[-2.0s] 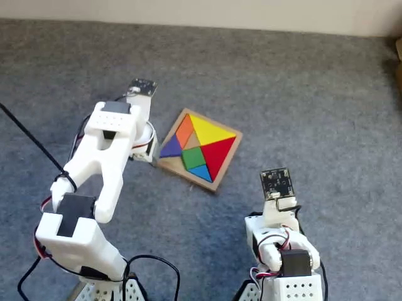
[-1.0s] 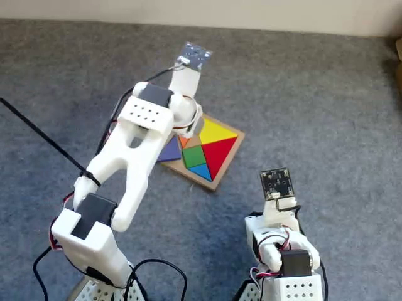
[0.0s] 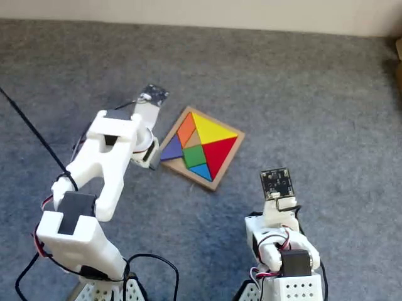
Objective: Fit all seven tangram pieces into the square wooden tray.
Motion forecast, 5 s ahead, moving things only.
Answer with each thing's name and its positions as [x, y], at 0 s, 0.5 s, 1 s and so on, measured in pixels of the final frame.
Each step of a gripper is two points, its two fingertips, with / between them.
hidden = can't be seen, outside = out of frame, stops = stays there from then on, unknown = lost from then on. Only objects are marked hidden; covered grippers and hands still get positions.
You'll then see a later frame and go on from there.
purple triangle piece: [172, 150] [182, 141] [188, 145] [185, 143] [183, 142] [183, 141] [183, 141] [184, 143] [185, 146] [186, 148] [187, 149]
square wooden tangram tray: [200, 147] [208, 143] [209, 141] [209, 141] [209, 141] [209, 141] [209, 141] [210, 142] [211, 143] stops
left gripper: [150, 166]/[155, 169] [168, 148]/[172, 150] [196, 143]/[201, 146] [192, 150]/[196, 153] [186, 155]/[190, 158] [178, 155]/[183, 158] [162, 144]/[166, 146] [156, 139]/[161, 140] [162, 143]/[166, 144] [165, 148]/[169, 150] [161, 147]/[165, 148]

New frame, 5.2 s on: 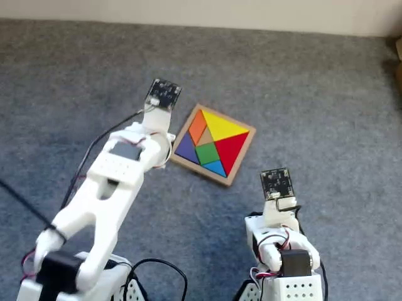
left gripper: [158, 145]/[162, 146] [151, 137]/[156, 137] [145, 128]/[149, 128] [140, 124]/[145, 125] [133, 131]/[137, 132] [122, 142]/[127, 143] [124, 185]/[128, 186] [125, 208]/[129, 209] stops

